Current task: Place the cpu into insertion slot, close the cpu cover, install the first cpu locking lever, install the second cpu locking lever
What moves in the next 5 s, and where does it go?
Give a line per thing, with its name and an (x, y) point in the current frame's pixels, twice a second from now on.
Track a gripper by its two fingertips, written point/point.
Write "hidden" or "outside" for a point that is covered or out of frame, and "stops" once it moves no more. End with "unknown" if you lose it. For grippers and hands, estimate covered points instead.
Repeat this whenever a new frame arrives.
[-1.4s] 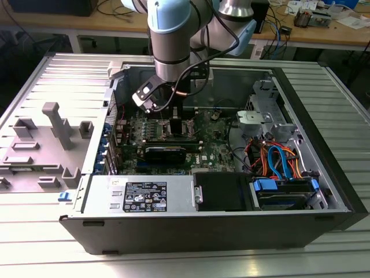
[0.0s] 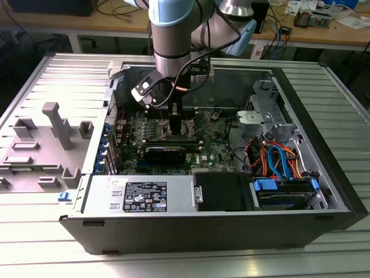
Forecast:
gripper: (176, 133)/(176, 117) (176, 133)/(176, 117) (176, 131)/(176, 121) (177, 128)/(177, 123) (176, 126)/(176, 125) (176, 126)/(176, 125) (176, 126)/(176, 125) (176, 126)/(176, 125) (176, 125)/(176, 125) (177, 125)/(177, 125) (180, 125)/(180, 125)

